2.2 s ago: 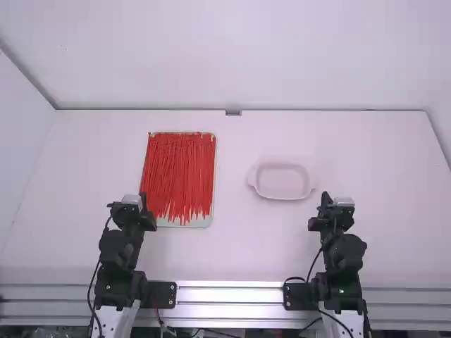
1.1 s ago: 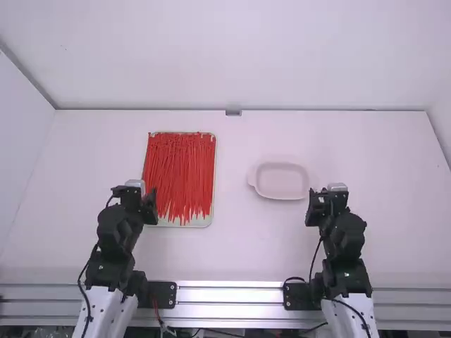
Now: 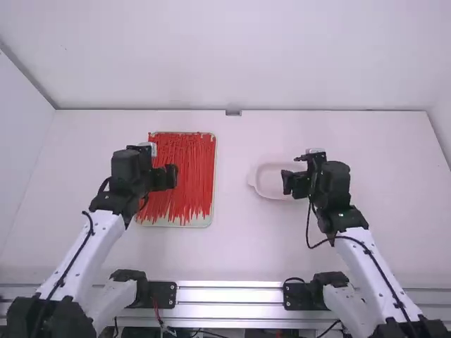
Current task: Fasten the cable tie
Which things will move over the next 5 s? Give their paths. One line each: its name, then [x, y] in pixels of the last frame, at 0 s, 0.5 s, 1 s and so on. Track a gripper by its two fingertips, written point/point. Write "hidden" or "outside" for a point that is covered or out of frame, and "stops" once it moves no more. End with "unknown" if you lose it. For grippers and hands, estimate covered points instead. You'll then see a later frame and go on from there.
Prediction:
robot's left gripper: [152, 170]/[178, 168] [150, 169]/[178, 167] [149, 142]/[178, 141] [160, 138]/[186, 137] [169, 132]/[192, 132] [177, 142]/[192, 142] [181, 146]/[189, 146] [183, 143]/[190, 143] [183, 146]/[189, 146] stops
robot's right gripper: [282, 172]/[309, 168] [277, 170]/[306, 166] [266, 174]/[291, 167] [248, 165]/[272, 156] [233, 153]/[255, 145] [231, 155]/[254, 146] stops

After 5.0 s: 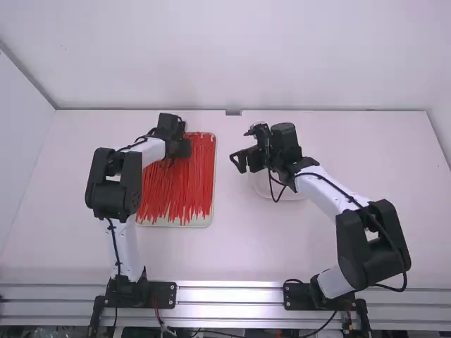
red cable tie: [182, 176] [182, 176] [182, 171] [181, 161] [180, 150] [177, 151] [176, 164] [186, 170] [196, 170] [205, 170] [215, 163]
robot's left gripper: [184, 148]/[188, 149] [185, 148]/[186, 148] [185, 144]/[186, 144] [190, 115]/[191, 115] [186, 102]/[187, 102] [181, 104]/[182, 104] [175, 126]/[176, 126] [182, 136]/[183, 136] [196, 132]/[197, 132] [197, 129]/[198, 129] [198, 130]/[200, 130]
robot's right gripper: [231, 157]/[253, 148] [231, 157]/[253, 148] [231, 157]/[253, 148] [231, 157]/[253, 148] [231, 158]/[253, 148] [224, 162]/[243, 151] [215, 166]/[229, 152] [207, 161]/[220, 146] [200, 158]/[211, 144] [200, 157]/[205, 149] [202, 153]/[202, 153]

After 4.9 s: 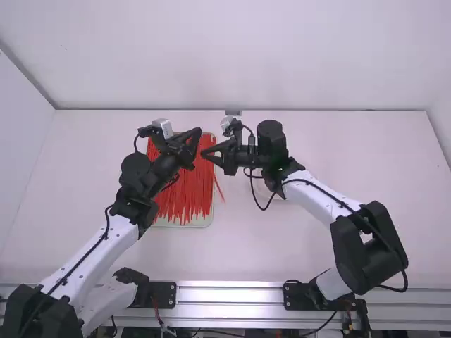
red cable tie: [211, 164] [227, 161] [247, 161] [241, 156] [235, 152] [231, 149] [229, 147] [228, 145] [228, 145] [230, 144] [232, 143]
robot's left gripper: [199, 130]/[200, 130] [190, 129]/[209, 133] [186, 124]/[207, 138] [206, 113]/[219, 136] [224, 110]/[226, 139] [226, 106]/[227, 132] [227, 112]/[227, 126] [227, 112]/[228, 123] [233, 119]/[233, 123] stops
robot's right gripper: [202, 153]/[202, 153] [217, 148]/[217, 148] [238, 147]/[238, 147] [232, 148]/[232, 148] [227, 146]/[227, 146] [223, 141]/[223, 141] [221, 138]/[221, 138] [221, 137]/[221, 137] [221, 137]/[221, 137] [221, 137]/[221, 137] [225, 135]/[225, 135]

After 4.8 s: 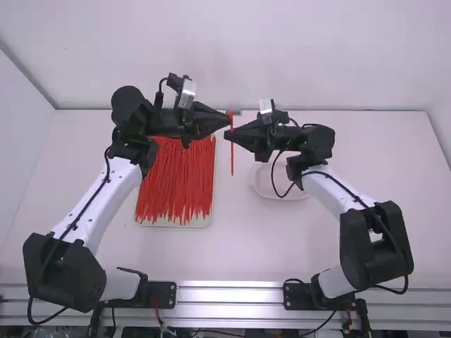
red cable tie: [232, 143] [231, 144] [231, 143] [227, 140] [223, 136] [219, 132] [224, 126] [224, 132] [224, 132] [222, 132] [219, 132]
robot's left gripper: [230, 119]/[230, 120] [231, 117]/[231, 122] [232, 120]/[232, 121] [232, 121]/[232, 121] [224, 114]/[224, 114] [217, 93]/[217, 93] [222, 82]/[222, 82] [223, 85]/[223, 85] [222, 83]/[222, 83] [214, 80]/[214, 80] [215, 84]/[215, 84]
robot's right gripper: [225, 135]/[225, 135] [224, 135]/[224, 135] [224, 135]/[224, 135] [224, 137]/[224, 133] [230, 151]/[230, 118] [249, 150]/[249, 114] [253, 156]/[252, 117] [251, 158]/[250, 120] [232, 166]/[229, 137] [227, 169]/[224, 143] [225, 170]/[225, 158]

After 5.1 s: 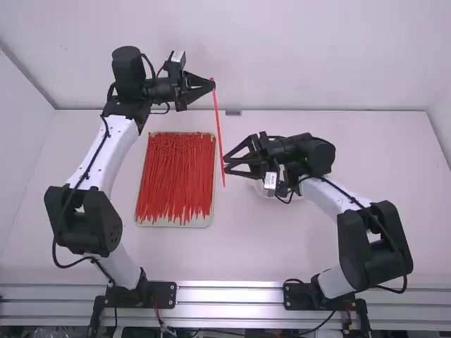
red cable tie: [218, 132] [225, 135] [225, 135] [226, 135] [226, 134] [226, 134] [226, 132] [223, 126] [222, 120] [223, 114] [224, 107]
robot's left gripper: [215, 84]/[215, 84] [222, 88]/[222, 88] [222, 88]/[222, 88] [222, 88]/[222, 88] [222, 88]/[222, 88] [222, 88]/[222, 88] [223, 91]/[223, 91] [224, 94]/[224, 94] [224, 96]/[224, 96] [224, 86]/[224, 86] [223, 79]/[223, 79]
robot's right gripper: [225, 170]/[225, 159] [225, 168]/[225, 161] [225, 166]/[225, 164] [225, 166]/[225, 166] [226, 165]/[226, 165] [226, 162]/[226, 162] [227, 163]/[227, 163] [223, 166]/[223, 166] [223, 132]/[223, 132] [220, 107]/[220, 107] [222, 109]/[222, 109]

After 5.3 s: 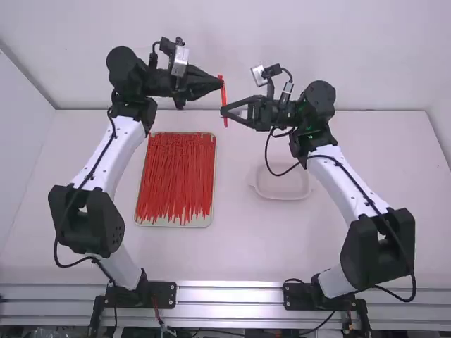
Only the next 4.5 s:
robot's left gripper: [223, 83]/[223, 83] [226, 86]/[226, 86] [227, 85]/[227, 85] [227, 81]/[227, 81] [227, 81]/[227, 81] [228, 79]/[228, 79] [231, 82]/[231, 82] [229, 86]/[229, 86] [229, 91]/[229, 91] [231, 93]/[231, 93]
robot's right gripper: [222, 111]/[222, 111] [219, 111]/[219, 111] [219, 110]/[219, 110] [223, 106]/[223, 106] [222, 104]/[222, 104] [221, 104]/[221, 104] [223, 104]/[223, 104] [223, 105]/[223, 105] [224, 100]/[224, 100] [224, 99]/[224, 99]

